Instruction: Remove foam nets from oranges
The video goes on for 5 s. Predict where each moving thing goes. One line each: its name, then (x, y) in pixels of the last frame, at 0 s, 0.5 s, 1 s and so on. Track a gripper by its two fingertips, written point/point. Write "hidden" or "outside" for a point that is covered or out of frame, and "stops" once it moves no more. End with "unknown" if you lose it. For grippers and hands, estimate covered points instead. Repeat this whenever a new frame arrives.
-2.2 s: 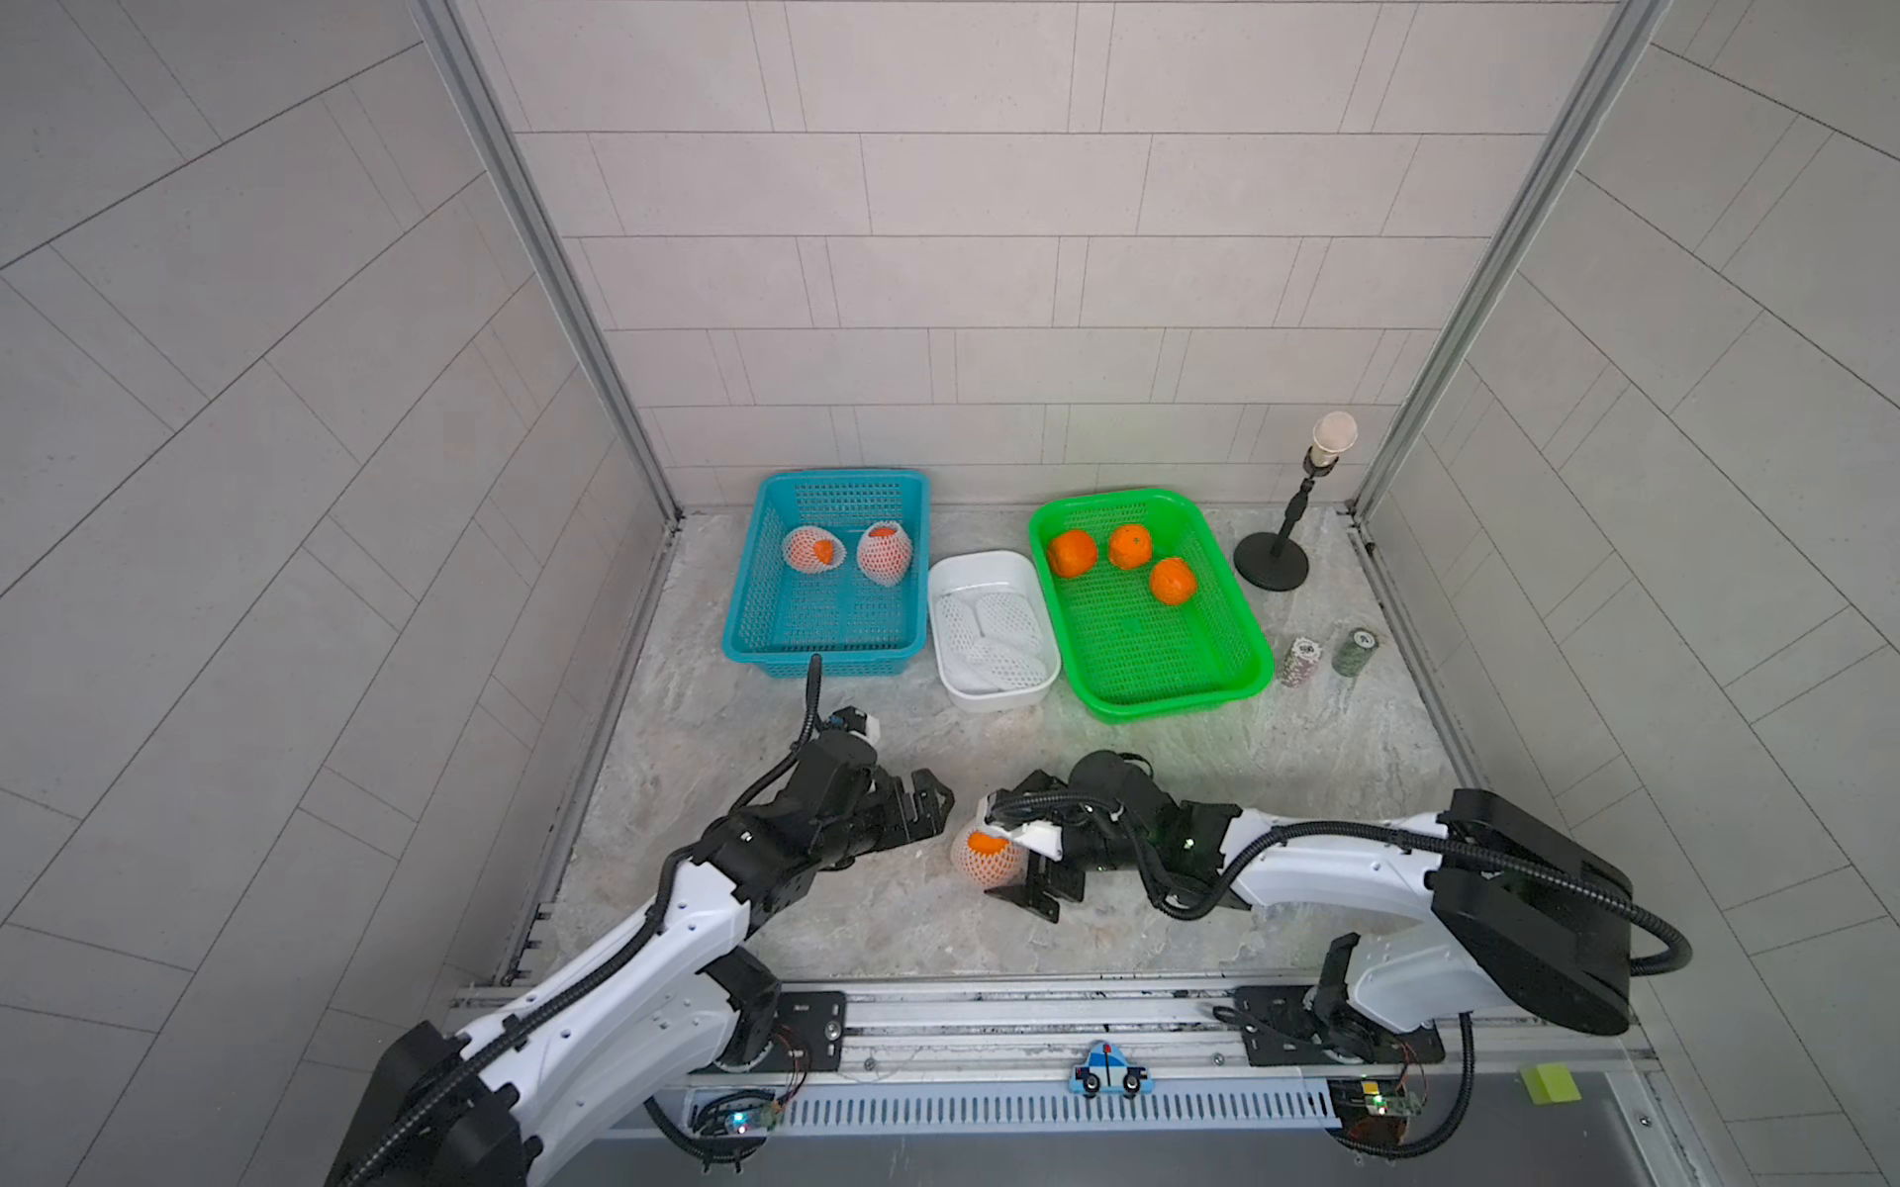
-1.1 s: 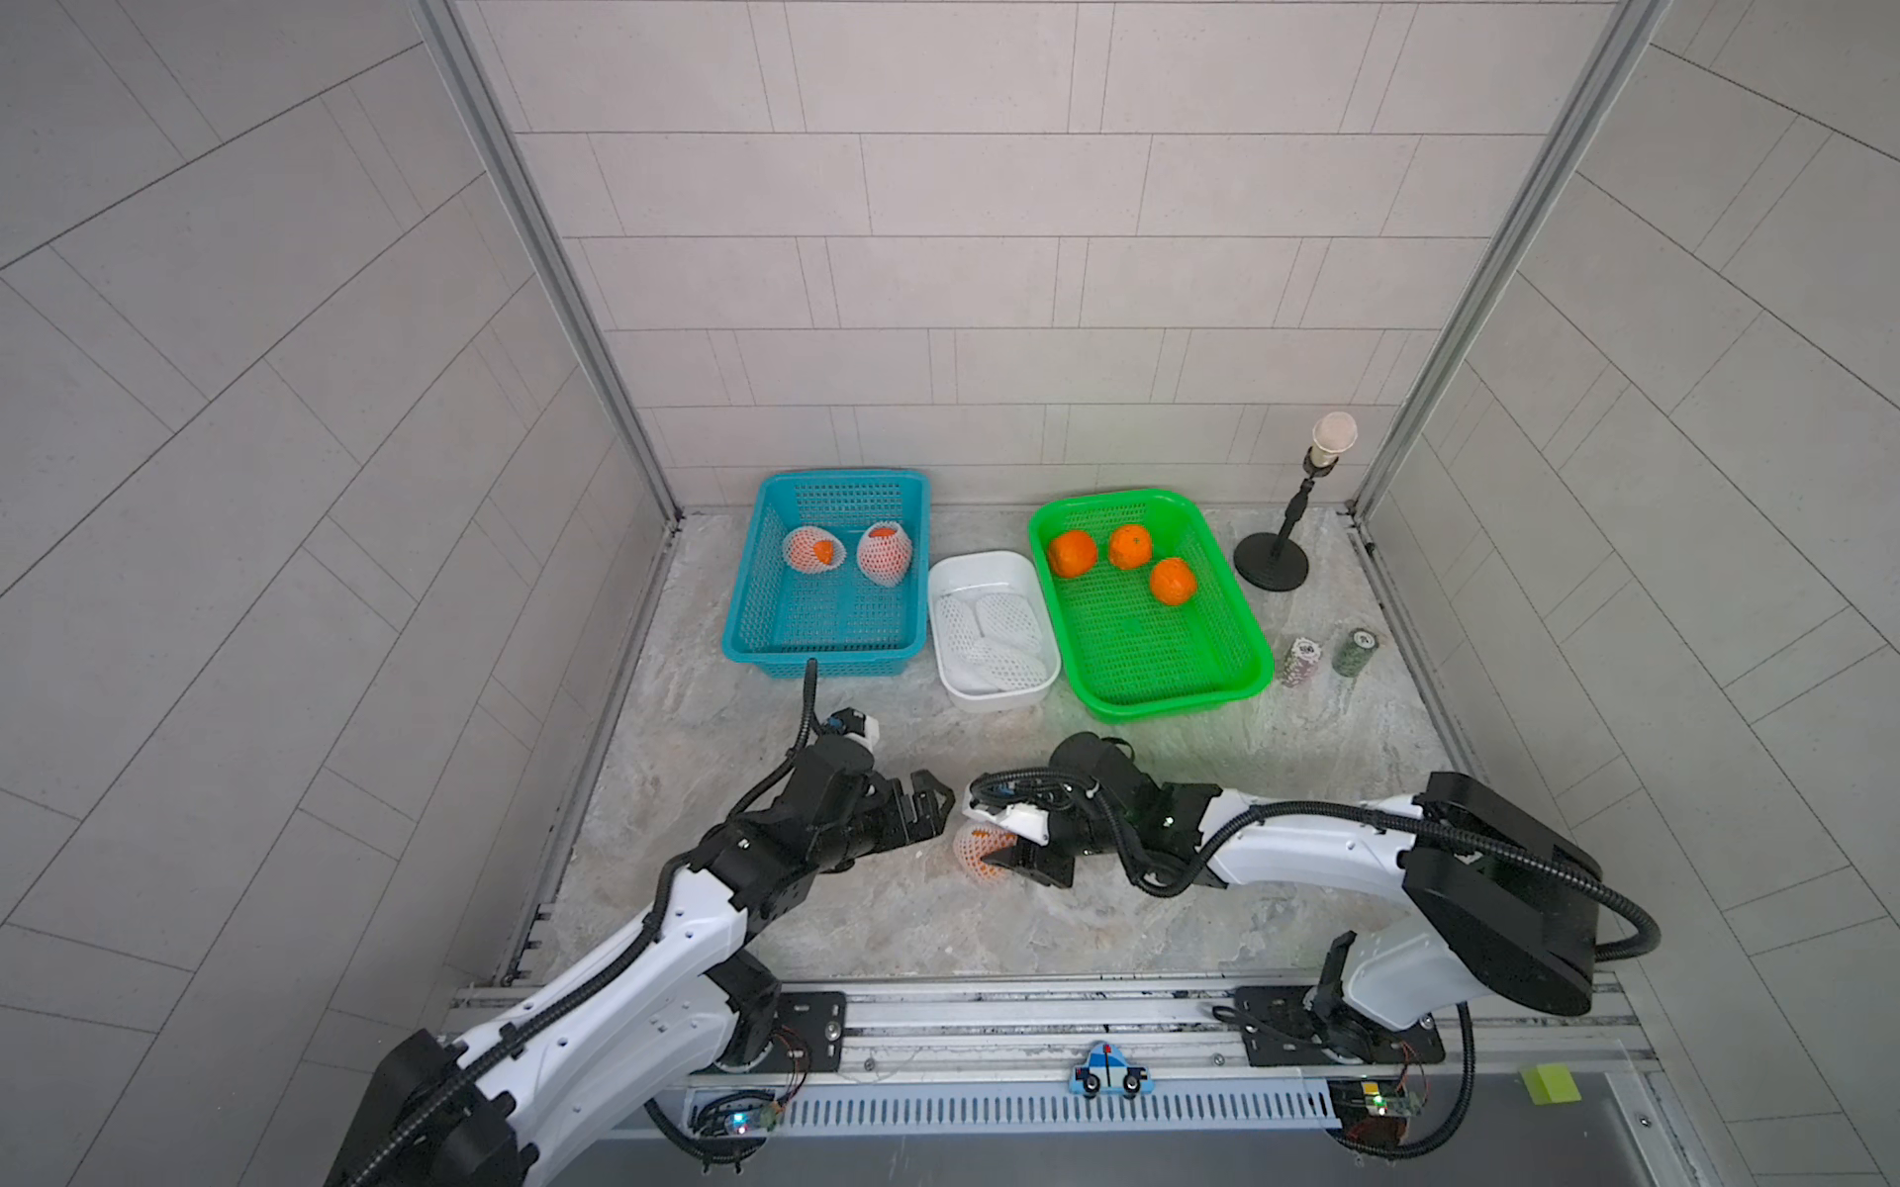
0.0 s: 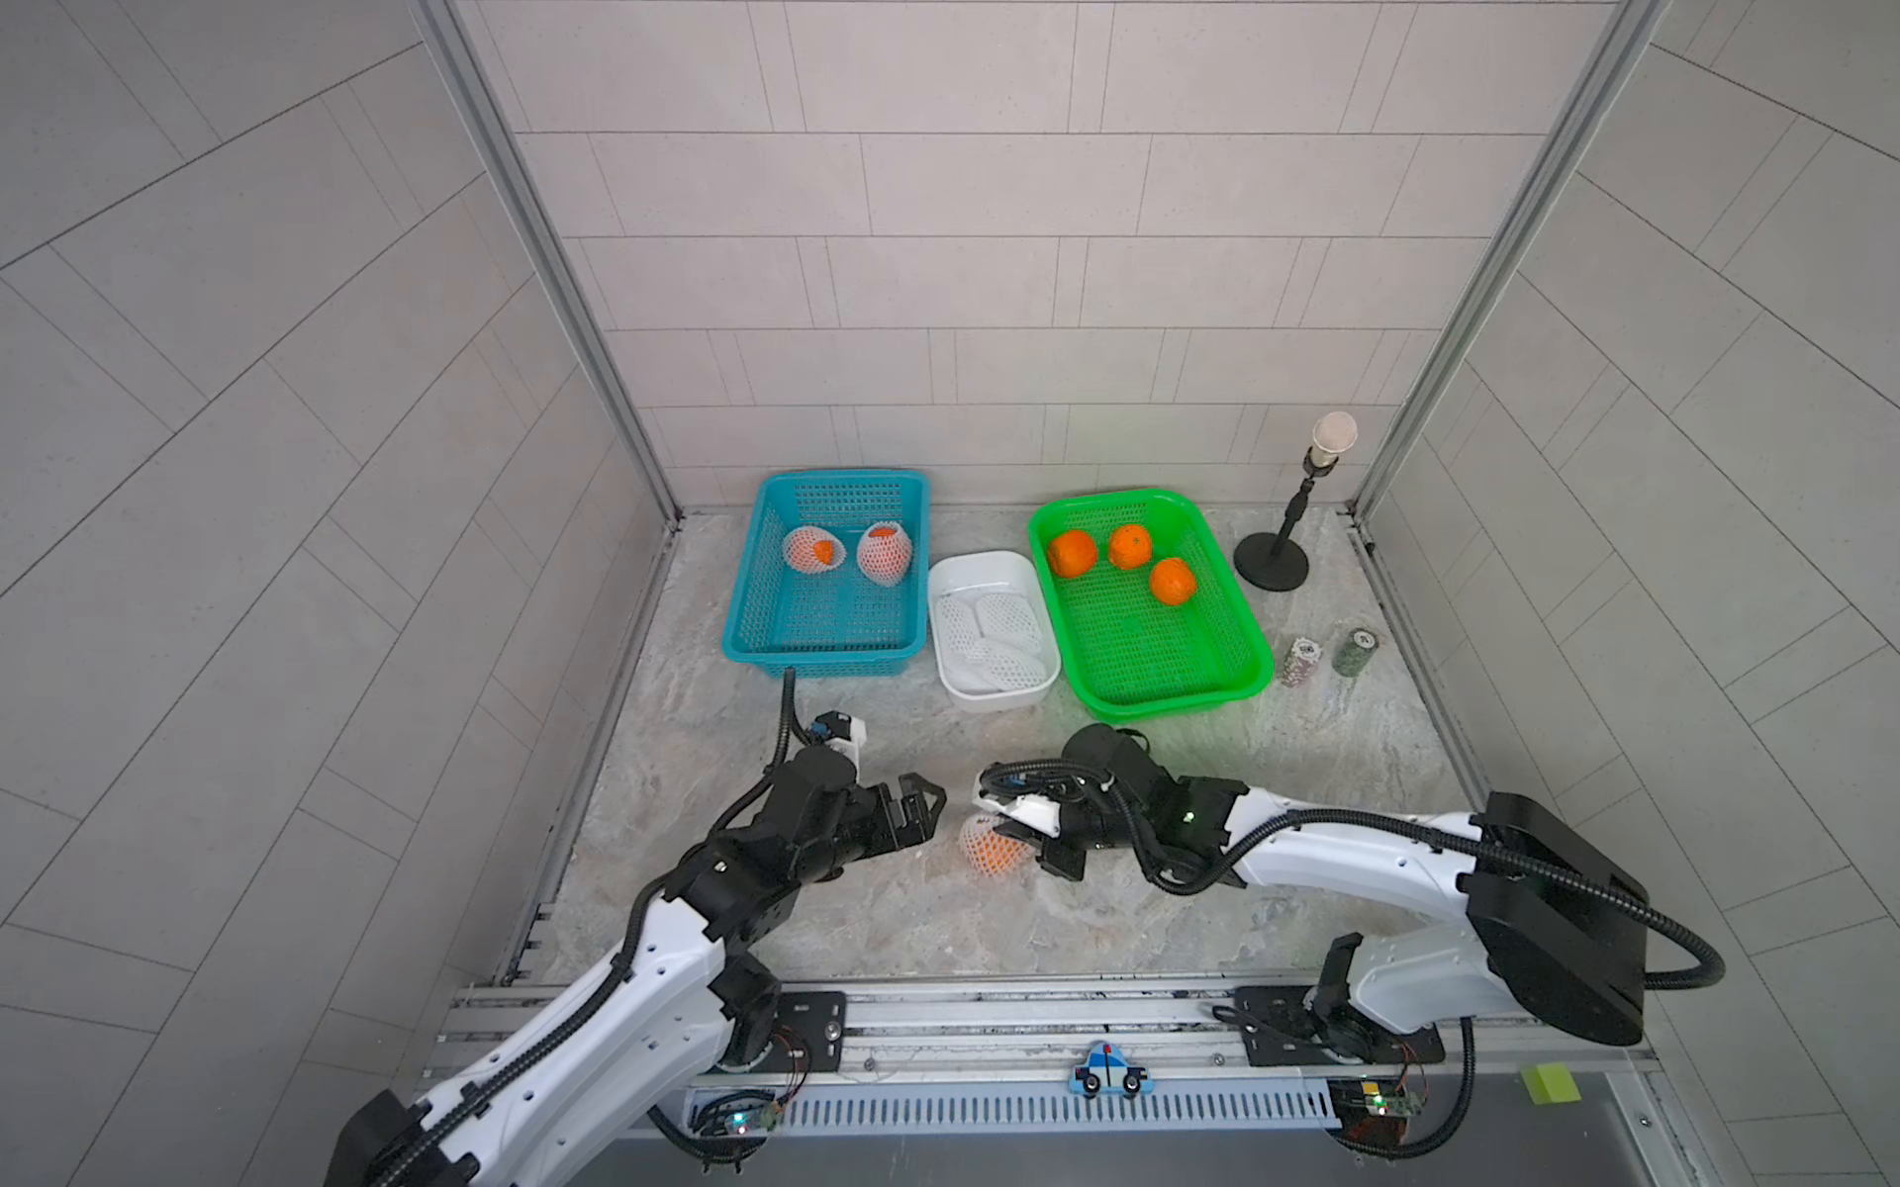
white foam net: (994, 843) (994, 828) (1009, 804) (1007, 797) (1011, 774) (996, 709) (989, 626) stops
left gripper: (938, 816)/(944, 792) (932, 825)/(950, 786) (1012, 828)/(974, 780) (1020, 816)/(1006, 800) (1012, 794)/(1005, 785) (995, 737)/(989, 728) (984, 650)/(979, 639) (988, 610)/(985, 598) (989, 606)/(997, 585) (986, 605)/(1002, 575) (968, 659)/(981, 622)
right gripper: (994, 828)/(983, 810) (1001, 813)/(994, 798) (1021, 786)/(1027, 777) (1024, 789)/(1030, 780) (1031, 768)/(1049, 735) (1069, 718)/(1113, 698) (1087, 699)/(1130, 687) (1092, 692)/(1134, 683) (1092, 691)/(1134, 683) (1090, 696)/(1132, 685) (1076, 767)/(1100, 728)

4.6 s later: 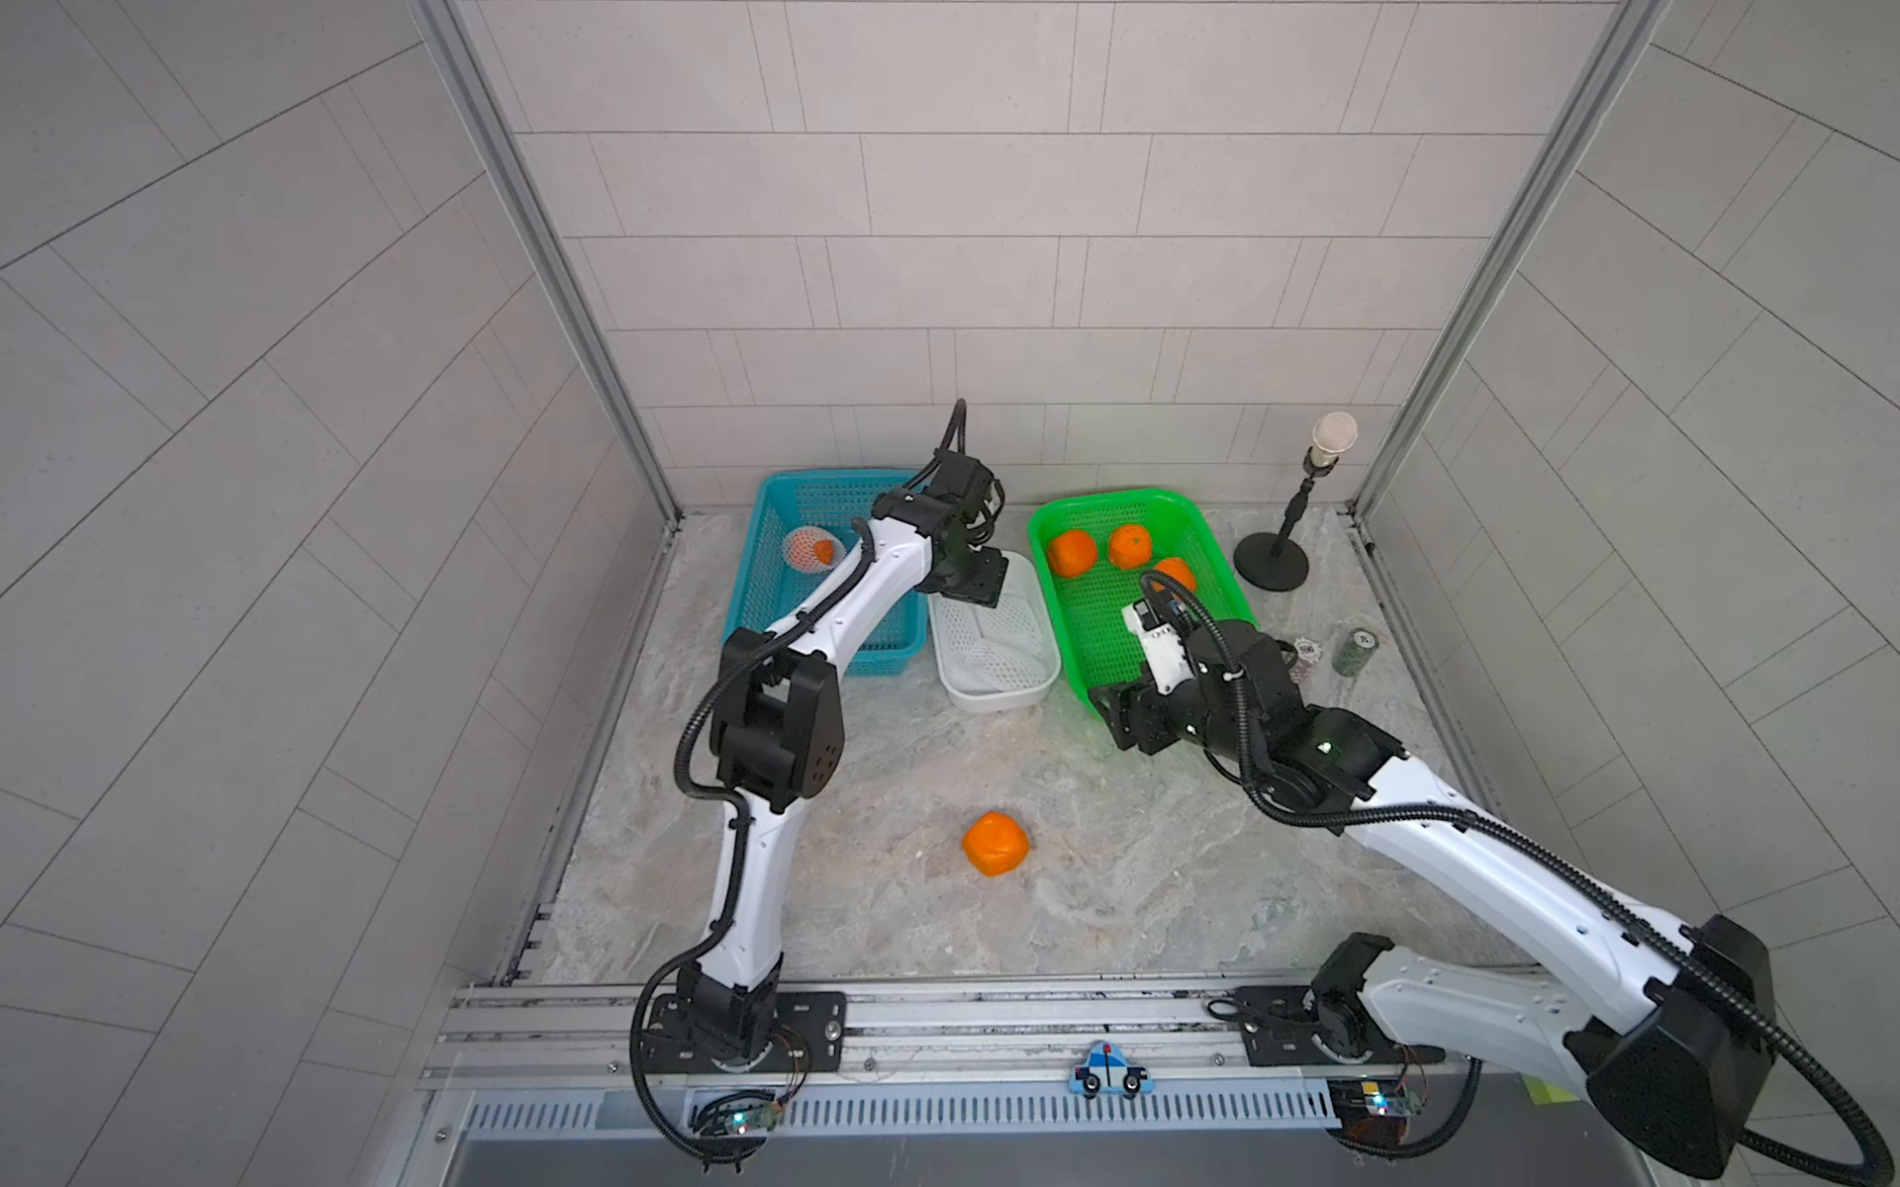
orange: (997, 843) (997, 843) (997, 843) (997, 843) (997, 843) (997, 843) (997, 840) (1018, 745) (1140, 617) (1126, 601) (1118, 595)
left gripper: (986, 605)/(1003, 573) (964, 673)/(975, 634) (942, 740)/(946, 696) (925, 784)/(924, 737) (914, 793)/(911, 746) (913, 792)/(910, 745) (914, 786)/(908, 739) (906, 760)/(899, 715) (917, 742)/(914, 697) (934, 720)/(931, 675) (935, 718)/(932, 674)
right gripper: (1089, 697)/(1131, 685) (1072, 784)/(1092, 739) (1055, 871)/(1053, 793) (1033, 913)/(1019, 825) (1003, 889)/(991, 825) (994, 877)/(981, 825) (992, 867)/(977, 822) (1009, 772)/(1001, 724) (1122, 638)/(1143, 602) (1106, 613)/(1143, 594) (1095, 604)/(1138, 589)

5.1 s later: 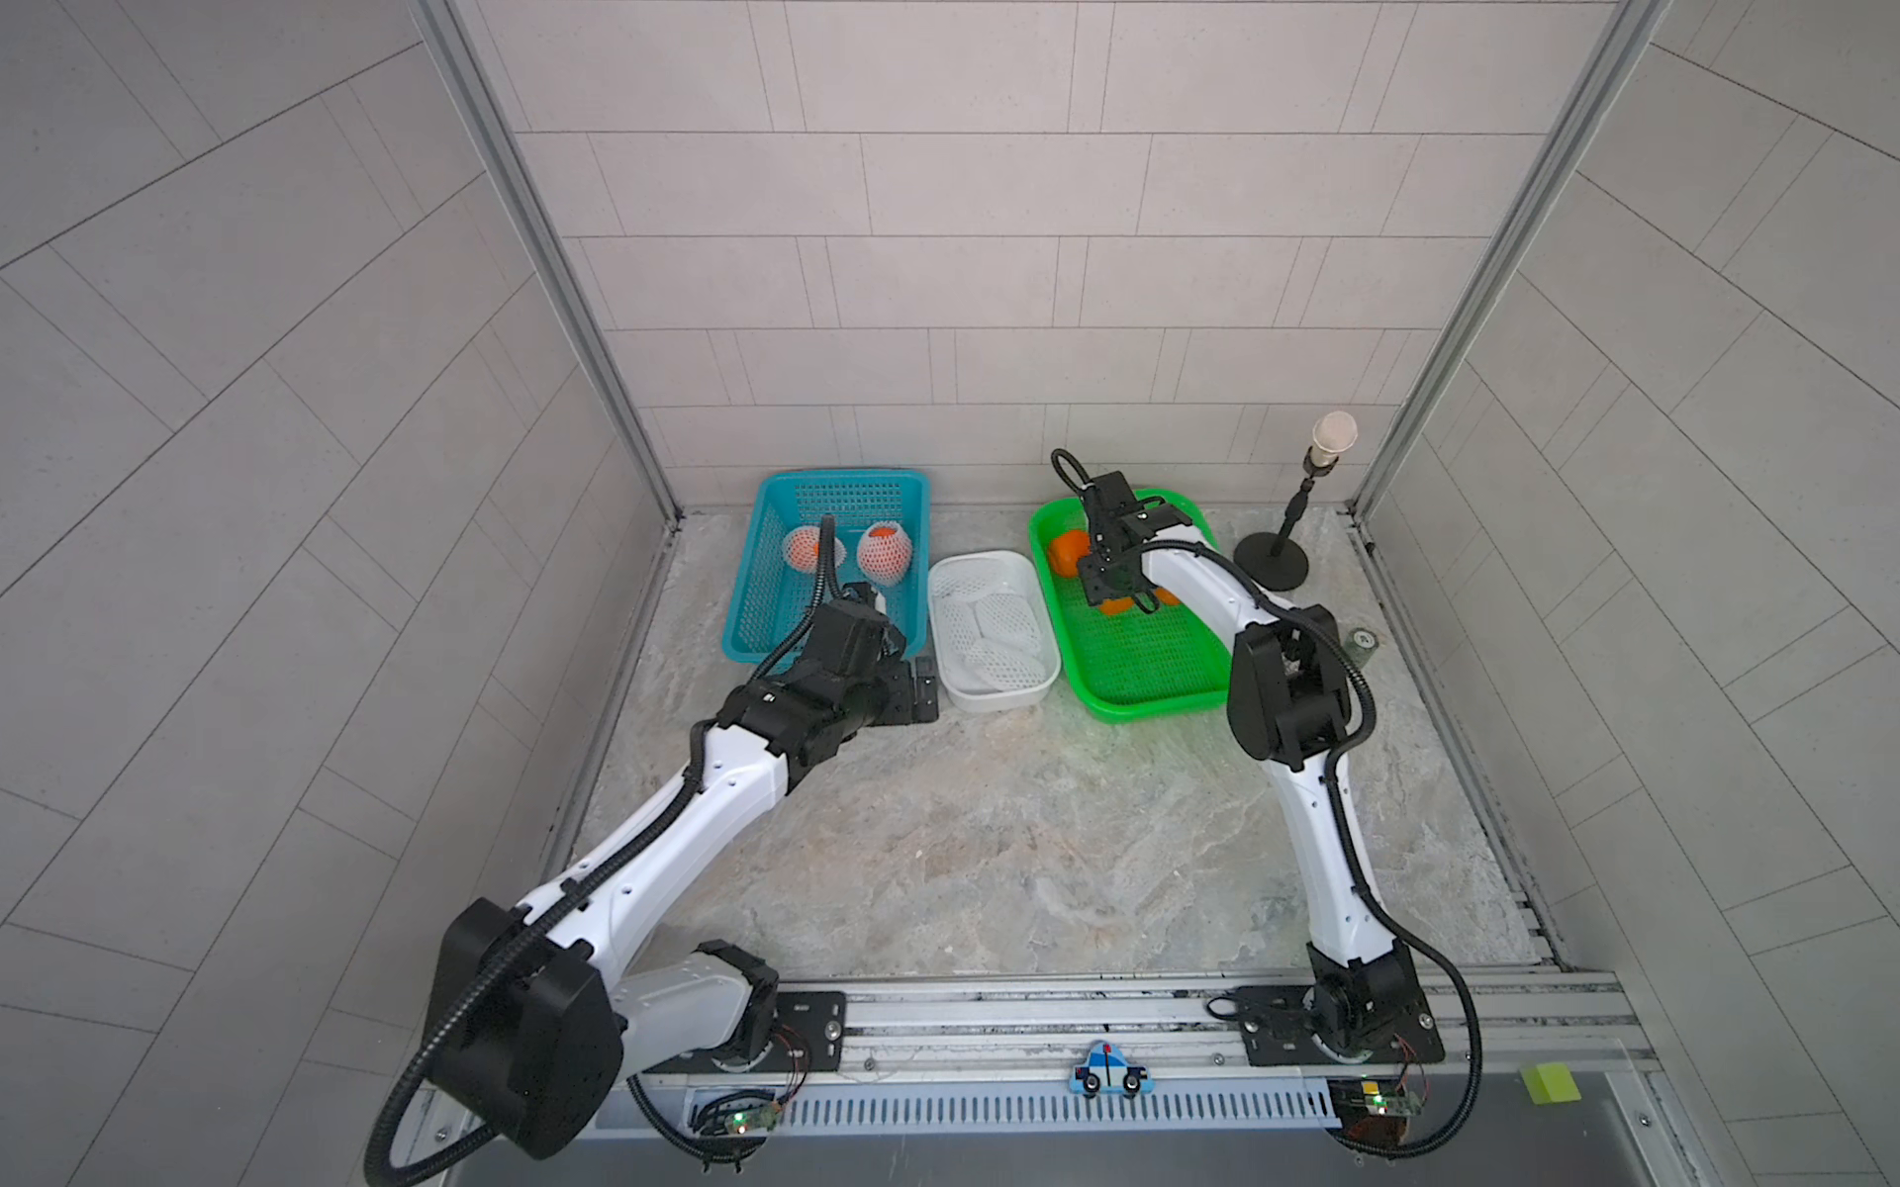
left gripper: (935, 718)/(932, 674) (938, 715)/(935, 671) (938, 718)/(938, 674) (936, 721)/(936, 676) (920, 686)/(919, 645) (901, 629)/(898, 592) (894, 598)/(891, 563) (903, 553)/(895, 520) stops
right gripper: (1092, 602)/(1137, 588) (1092, 602)/(1143, 591) (1089, 596)/(1146, 585) (1089, 596)/(1146, 585) (1106, 600)/(1159, 589) (1134, 622)/(1180, 610) (1164, 640)/(1208, 631) (1151, 677)/(1198, 673) (1132, 690)/(1179, 687) stops

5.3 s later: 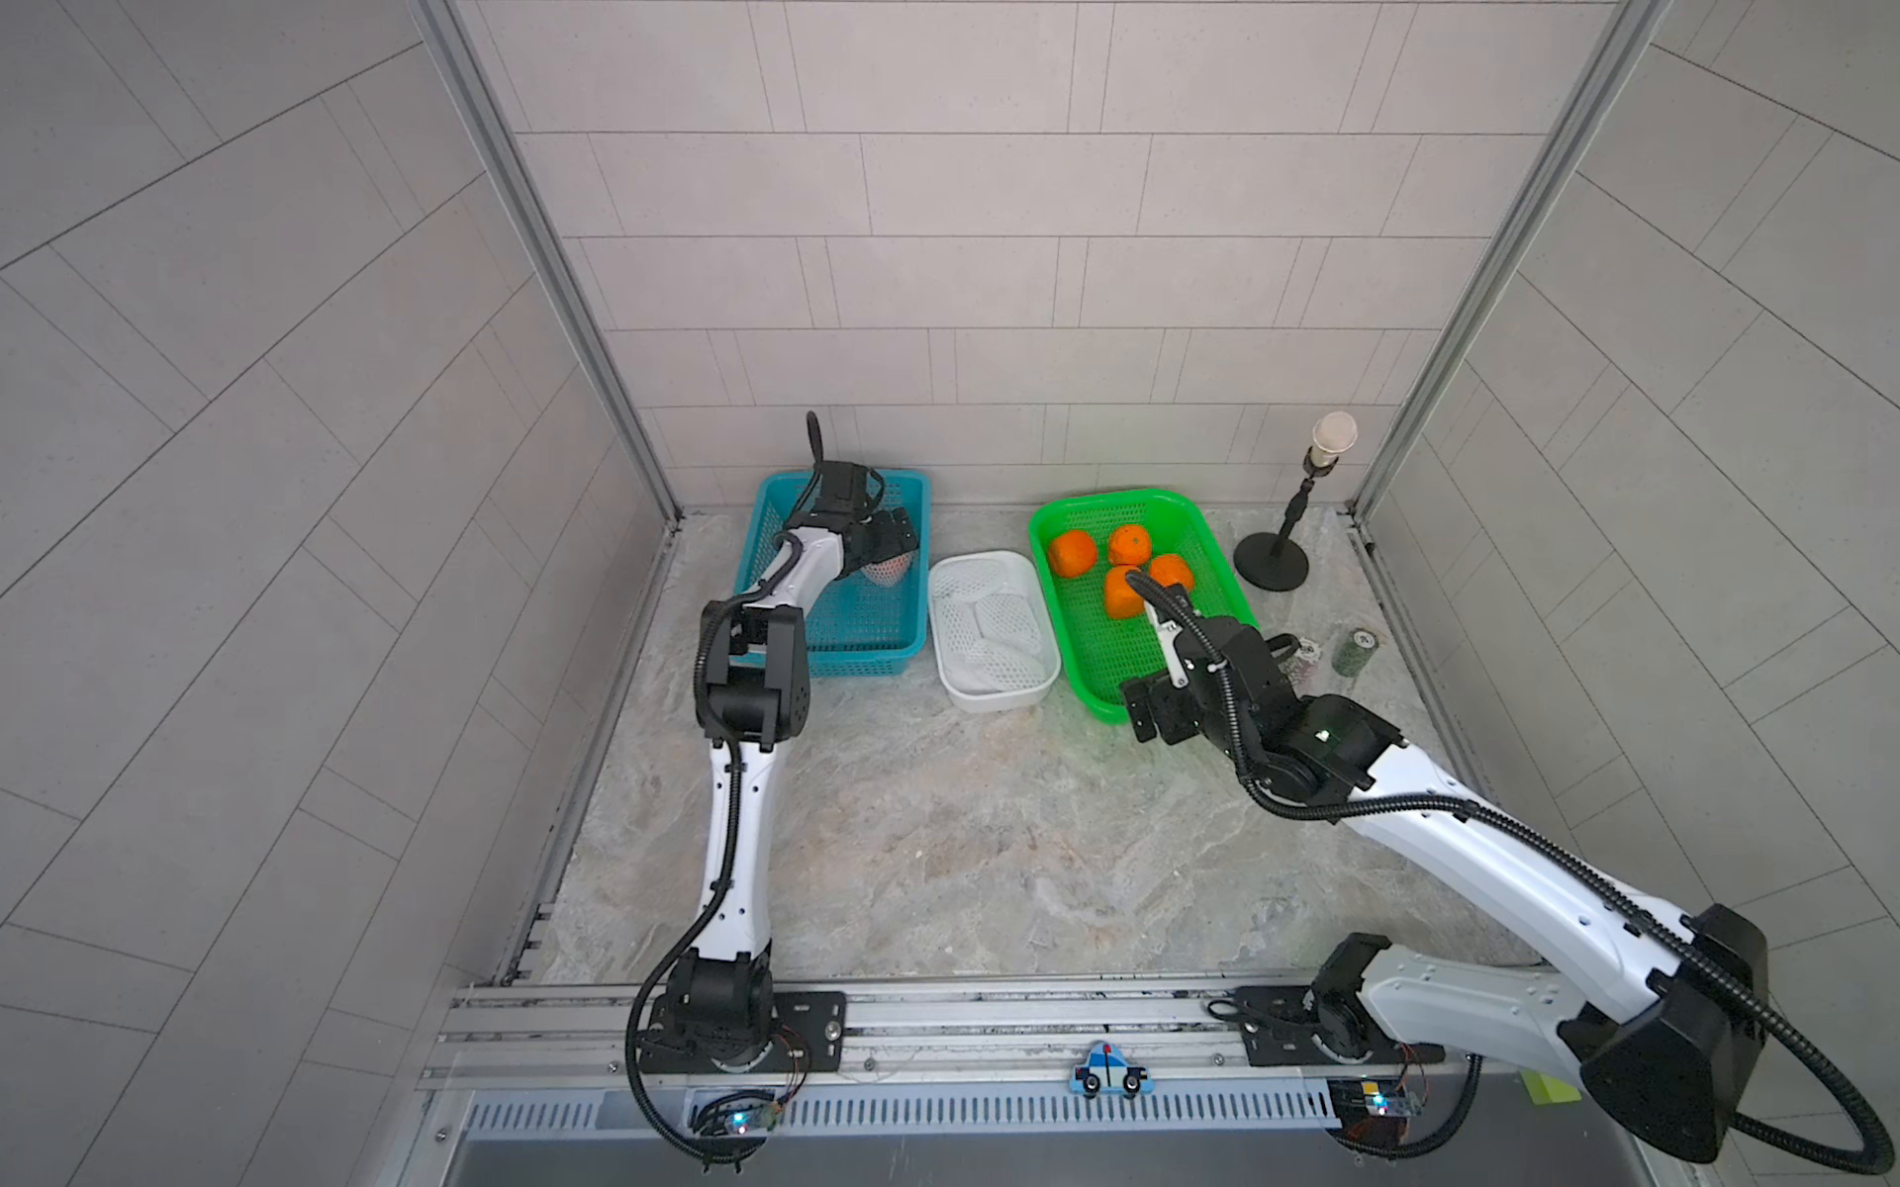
orange: (885, 552) (885, 552) (876, 564) (868, 564) (881, 592) (953, 713) (981, 802) (980, 840) stops
white foam net: (885, 555) (885, 555) (876, 564) (868, 564) (881, 592) (953, 713) (981, 802) (980, 840) stops
left gripper: (914, 549)/(902, 525) (908, 552)/(899, 531) (899, 558)/(891, 537) (892, 558)/(883, 535) (907, 586)/(898, 560) (978, 724)/(988, 695) (1003, 821)/(1022, 789) (1001, 867)/(1018, 834) (992, 872)/(1009, 834) (992, 864)/(1009, 822) (965, 837)/(983, 796)
right gripper: (1122, 694)/(1170, 691) (1122, 694)/(1170, 691) (1122, 694)/(1170, 691) (1117, 694)/(1165, 691) (1112, 697)/(1159, 694) (1120, 738)/(1167, 728) (1117, 771)/(1166, 757) (1104, 789)/(1155, 775) (1098, 783)/(1149, 769) (1063, 849)/(1101, 783) (1029, 883)/(1054, 802)

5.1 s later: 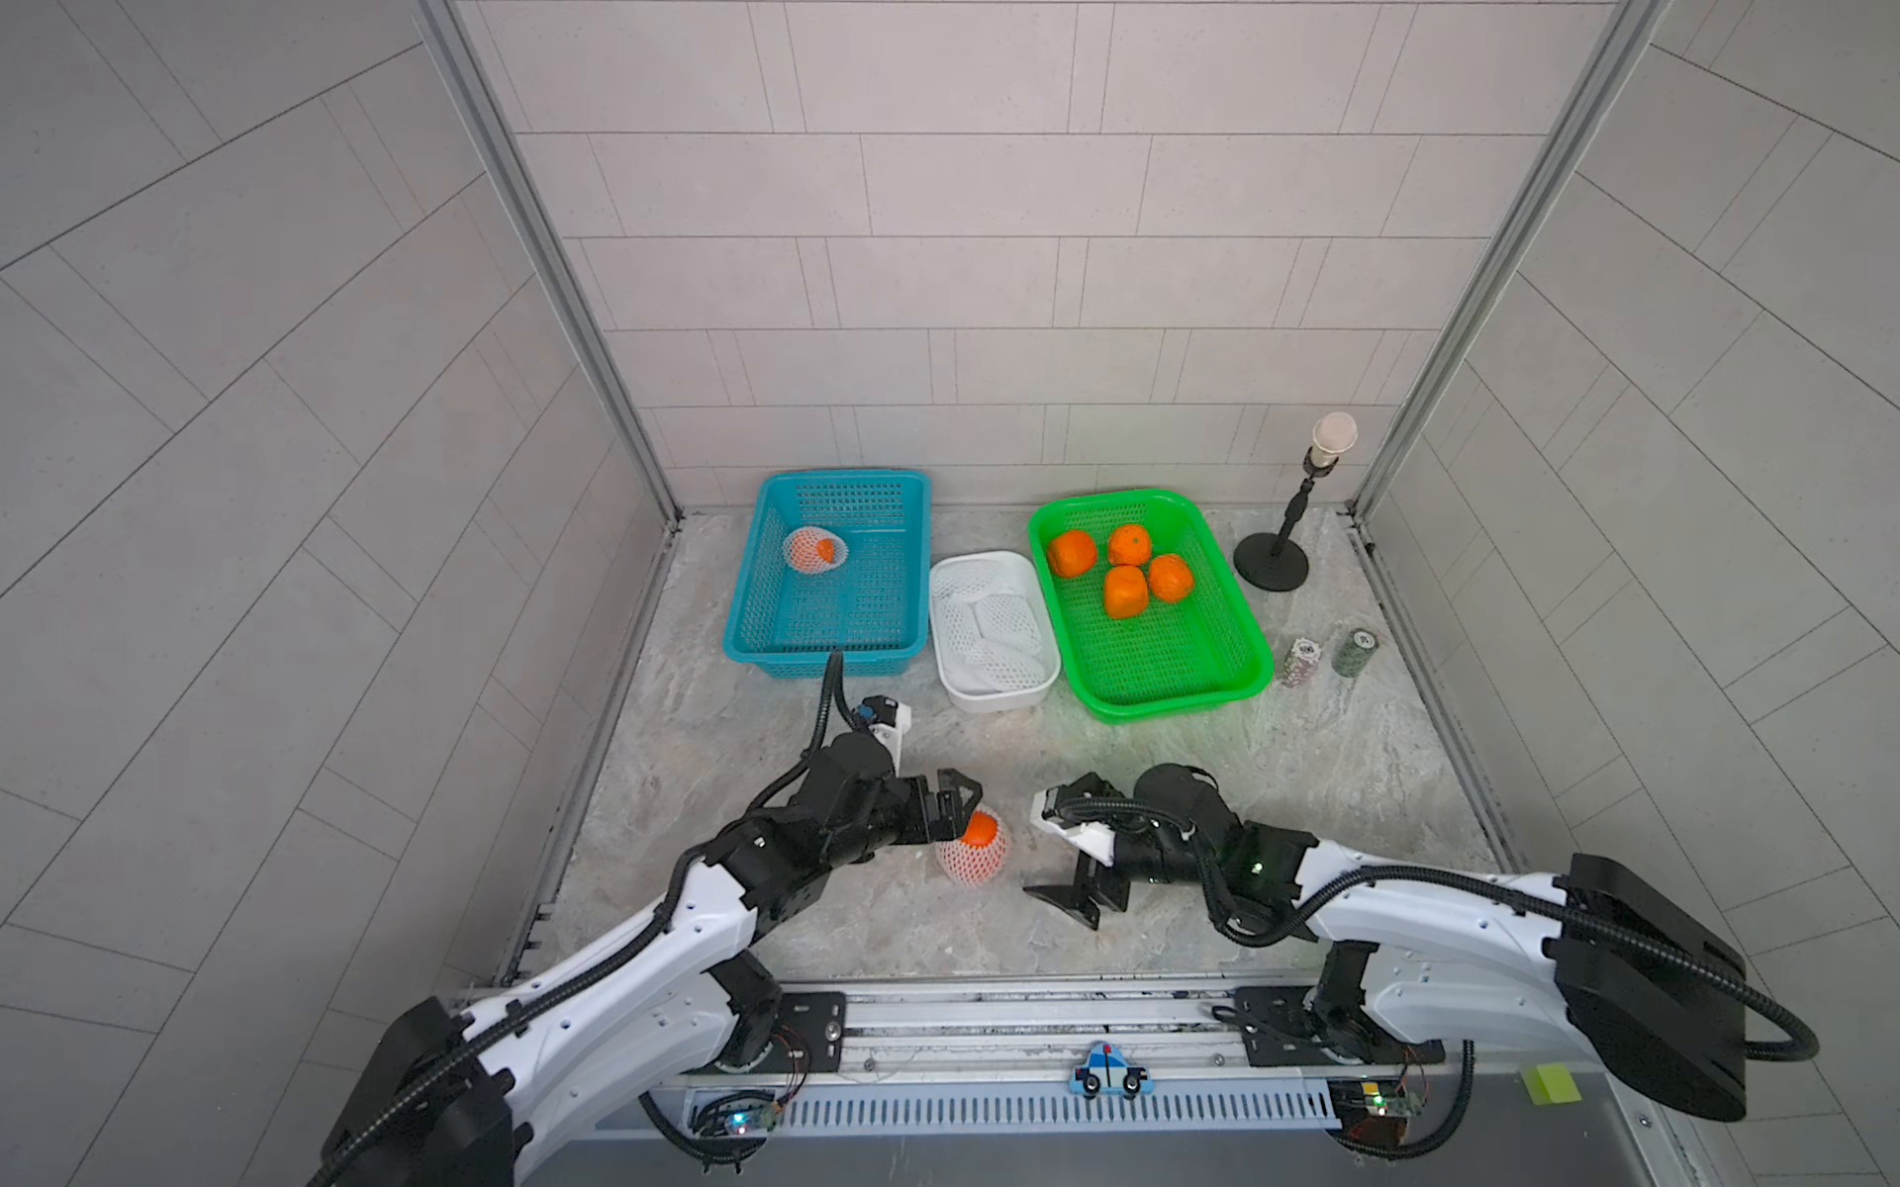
white foam net: (971, 843) (971, 843) (973, 844) (969, 847) (966, 848) (971, 845) (978, 840) (991, 833) (1003, 825) stops
left gripper: (962, 834)/(980, 792) (933, 826)/(951, 794) (939, 834)/(956, 801) (939, 832)/(954, 798) (932, 830)/(948, 794) (923, 836)/(942, 798) (927, 839)/(941, 798) (954, 838)/(949, 787) (982, 837)/(958, 776) (997, 830)/(971, 779) (995, 814)/(979, 797)
right gripper: (1024, 887)/(1048, 804) (987, 880)/(1002, 801) (962, 868)/(975, 800) (955, 856)/(963, 804) (955, 842)/(960, 805) (959, 832)/(965, 808) (967, 822)/(974, 808) (984, 815)/(990, 802) (1001, 808)/(1007, 795) (1006, 802)/(1012, 787) (998, 796)/(1004, 775)

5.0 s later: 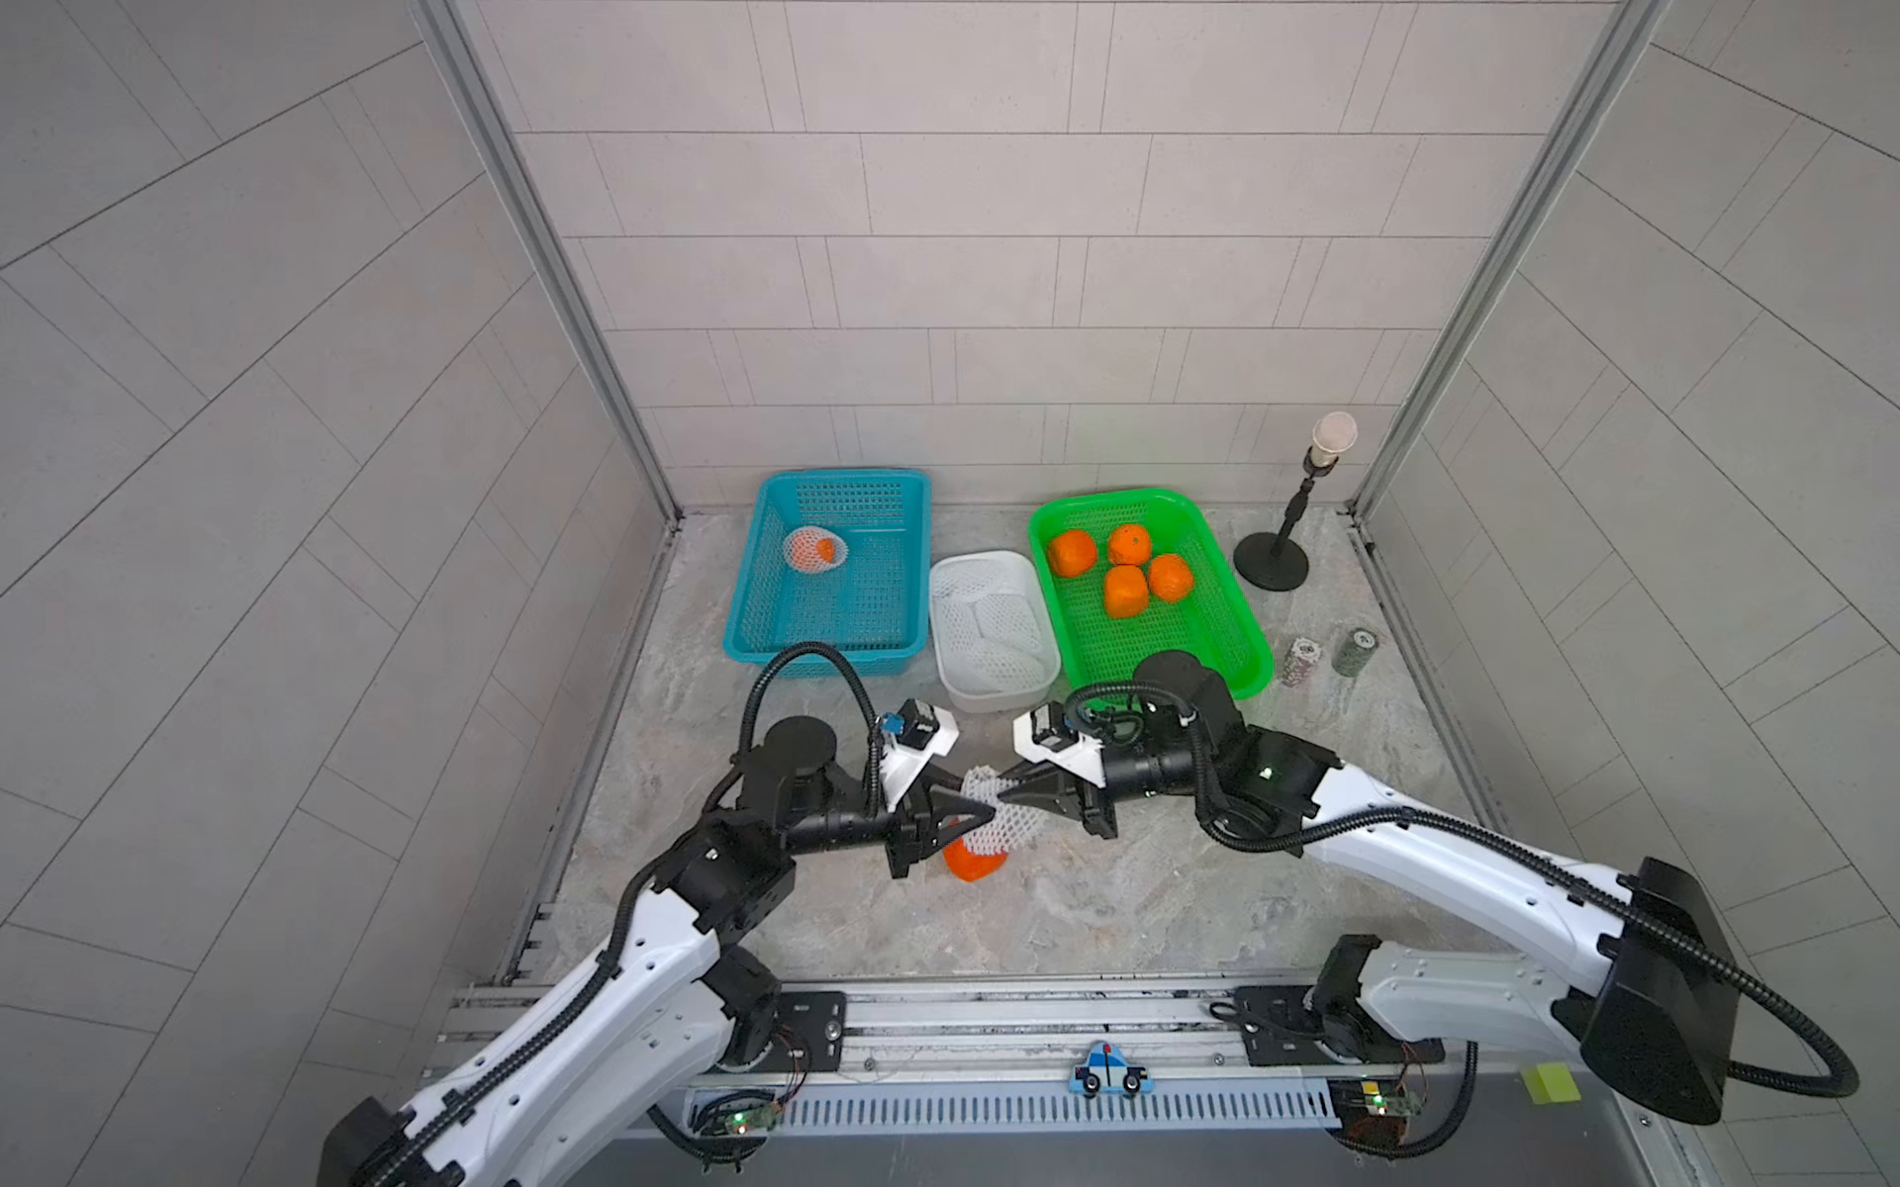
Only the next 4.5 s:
white foam net: (1001, 810) (1003, 745) (992, 632) stops
left gripper: (994, 813)/(980, 798) (994, 751)/(989, 742) (994, 644)/(989, 632) (1003, 611)/(1003, 599) (994, 608)/(1009, 591) (980, 619)/(1014, 584) (963, 611)/(1014, 569) (979, 618)/(1009, 586) (977, 700)/(986, 671) (926, 780)/(935, 745)
right gripper: (997, 795)/(1003, 775) (1027, 769)/(1054, 715) (1089, 706)/(1137, 697) (1084, 706)/(1128, 691) (1081, 700)/(1128, 685) (1083, 702)/(1128, 688) (1080, 707)/(1126, 690) (1063, 764)/(1104, 718) (1042, 920)/(1042, 819) (1006, 908)/(994, 807)

